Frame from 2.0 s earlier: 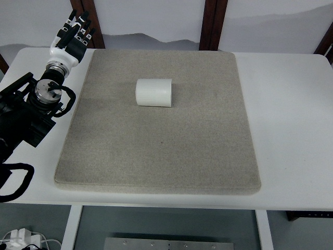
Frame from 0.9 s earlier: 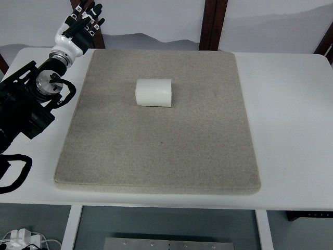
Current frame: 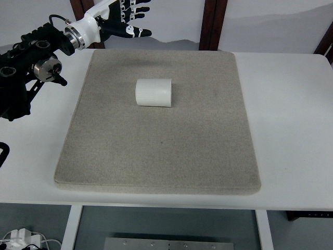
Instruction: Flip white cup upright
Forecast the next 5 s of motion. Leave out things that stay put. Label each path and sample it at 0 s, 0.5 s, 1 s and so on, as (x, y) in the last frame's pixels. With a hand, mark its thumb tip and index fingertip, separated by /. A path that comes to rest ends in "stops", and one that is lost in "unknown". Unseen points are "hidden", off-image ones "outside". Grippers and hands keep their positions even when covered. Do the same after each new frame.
white cup: (154, 93) (154, 93) (154, 93) (154, 93) (154, 94) (156, 91) (158, 84) (157, 61) (144, 45) (122, 39) (123, 49)
black and white robot hand: (150, 33)/(150, 0) (152, 86)/(171, 48) (152, 96)/(171, 62) (154, 102)/(172, 71) (155, 108)/(173, 79) (157, 106)/(174, 77) (161, 99)/(175, 70) (161, 74)/(164, 40) (146, 55)/(143, 22) (124, 45)/(115, 18) (125, 57)/(117, 28)

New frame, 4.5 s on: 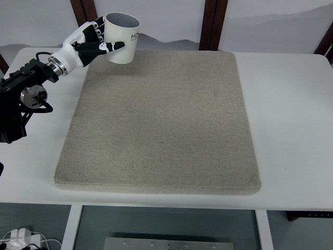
white cup: (122, 38) (123, 48) (124, 58) (126, 67) (129, 75) (131, 80) (130, 80) (131, 83) (132, 84) stops
black and white robot hand: (124, 45)/(114, 17) (125, 56)/(116, 27) (126, 67)/(118, 37) (128, 76)/(122, 46) (131, 84)/(126, 54) (133, 90)/(128, 59) (133, 88)/(133, 56) (133, 85)/(133, 49) (134, 76)/(133, 40) (128, 56)/(126, 23) (116, 24)/(112, 0)

